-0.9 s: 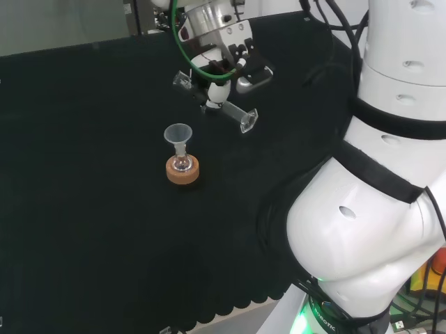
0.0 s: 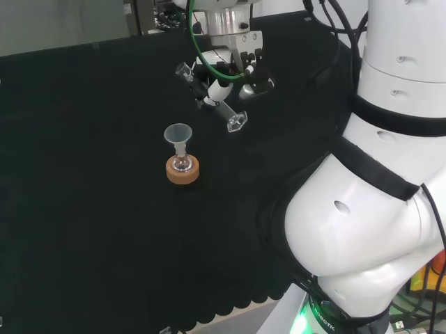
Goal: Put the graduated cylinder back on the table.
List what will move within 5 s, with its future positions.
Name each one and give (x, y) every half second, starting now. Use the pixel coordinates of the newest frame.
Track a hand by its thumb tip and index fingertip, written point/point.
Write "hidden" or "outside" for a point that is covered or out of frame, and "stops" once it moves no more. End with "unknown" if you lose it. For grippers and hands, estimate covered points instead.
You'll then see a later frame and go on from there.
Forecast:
clear glass graduated cylinder: (210, 96) (206, 95) (203, 94) (199, 94) (199, 98) (198, 102) (200, 105) (202, 104) (206, 103) stops
white and black robot hand: (200, 104)/(192, 86) (197, 102)/(191, 84) (193, 99)/(189, 82) (190, 98)/(188, 81) (190, 102)/(188, 85) (189, 106)/(188, 89) (191, 108)/(190, 92) (194, 106)/(190, 94) (197, 105)/(192, 93) (197, 103)/(191, 91) (197, 100)/(192, 82)

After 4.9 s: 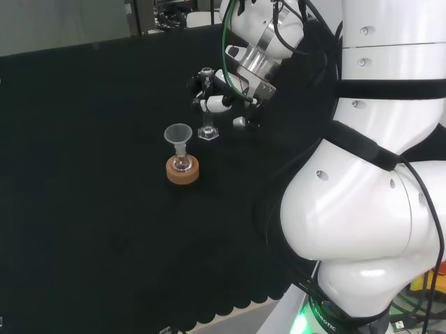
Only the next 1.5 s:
white and black robot hand: (195, 102)/(190, 86) (202, 92)/(200, 70) (209, 82)/(210, 53) (213, 77)/(215, 44)

